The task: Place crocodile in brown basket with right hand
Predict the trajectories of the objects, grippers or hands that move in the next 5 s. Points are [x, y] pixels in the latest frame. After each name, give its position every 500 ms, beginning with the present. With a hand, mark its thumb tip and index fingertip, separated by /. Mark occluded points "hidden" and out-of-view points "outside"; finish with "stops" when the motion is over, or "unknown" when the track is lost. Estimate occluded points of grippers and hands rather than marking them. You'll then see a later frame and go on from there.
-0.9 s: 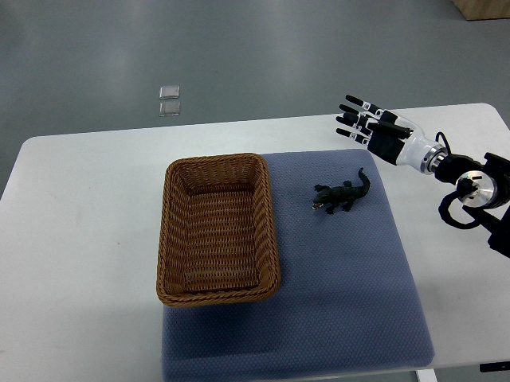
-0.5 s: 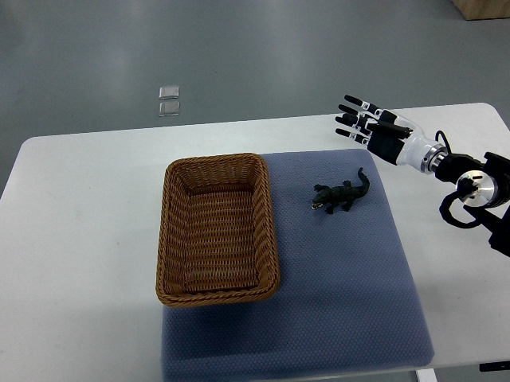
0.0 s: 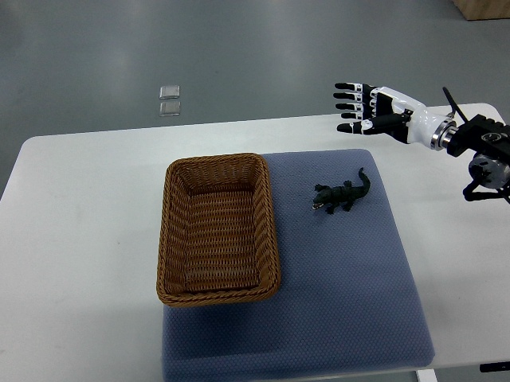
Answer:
dark green toy crocodile: [341, 194] [341, 194] [341, 194] [341, 194] [341, 194] [340, 194] [339, 195] [335, 187] [315, 162] [266, 160] [215, 200]
white and black robot hand: [338, 128]/[335, 85] [342, 172]/[314, 123] [352, 199]/[307, 163] [347, 208]/[307, 172] [346, 210]/[305, 176] [344, 210]/[309, 184] [341, 207]/[317, 192] [338, 199]/[313, 184] [320, 175]/[294, 158] [272, 173]/[242, 155] [224, 210]/[190, 194]

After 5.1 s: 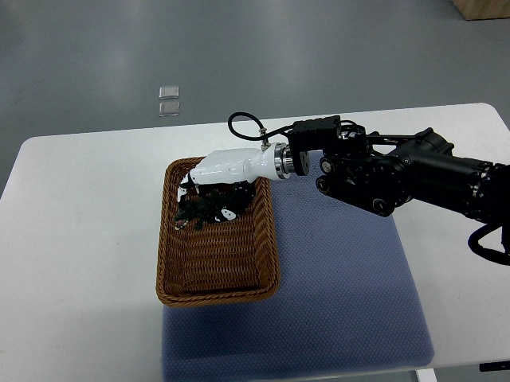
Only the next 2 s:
dark green toy crocodile: [205, 208] [206, 232] [213, 232] stops
white and black robot hand: [214, 218]/[179, 202] [217, 231]/[156, 197] [217, 185]/[171, 125] [258, 134]/[247, 83] [298, 110]/[302, 77]

